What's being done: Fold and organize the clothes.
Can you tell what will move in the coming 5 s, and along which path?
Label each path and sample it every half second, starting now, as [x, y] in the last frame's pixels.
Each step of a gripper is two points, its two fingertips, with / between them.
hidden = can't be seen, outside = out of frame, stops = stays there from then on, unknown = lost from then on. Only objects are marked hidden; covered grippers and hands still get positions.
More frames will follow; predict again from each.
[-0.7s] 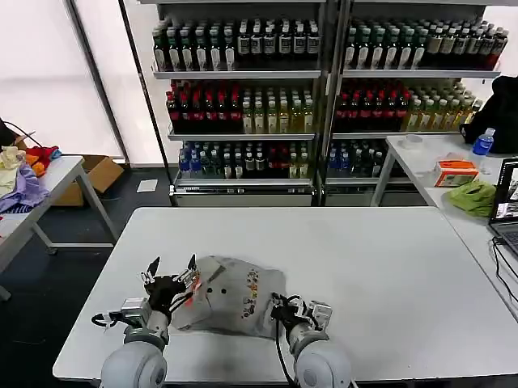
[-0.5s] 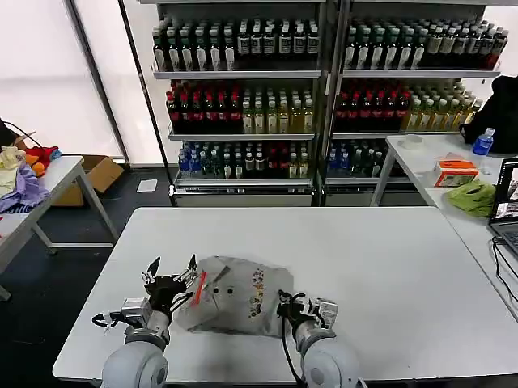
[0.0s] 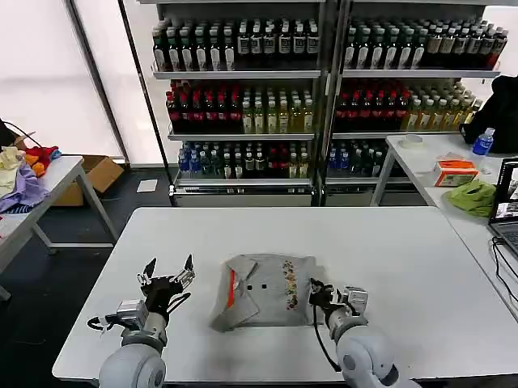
folded gray polo shirt: [270, 291] [288, 288] [295, 286] stops
robot's left gripper: [161, 258]/[191, 255] [165, 259]/[195, 256] [166, 262]/[196, 260] [166, 266]/[196, 263] [165, 268]/[195, 265] [168, 272]/[198, 269] [174, 275]/[203, 273] [172, 277]/[202, 275] [169, 275]/[199, 273] [162, 266]/[193, 262] [156, 262]/[188, 259]
robot's right gripper: [307, 280]/[307, 280] [326, 270]/[353, 269] [316, 260]/[343, 256] [296, 256]/[323, 252] [286, 256]/[311, 252] [284, 256]/[309, 253] [279, 265]/[306, 263] [284, 278]/[310, 276] [290, 273]/[317, 272] [330, 255]/[361, 254] [377, 264]/[410, 265]

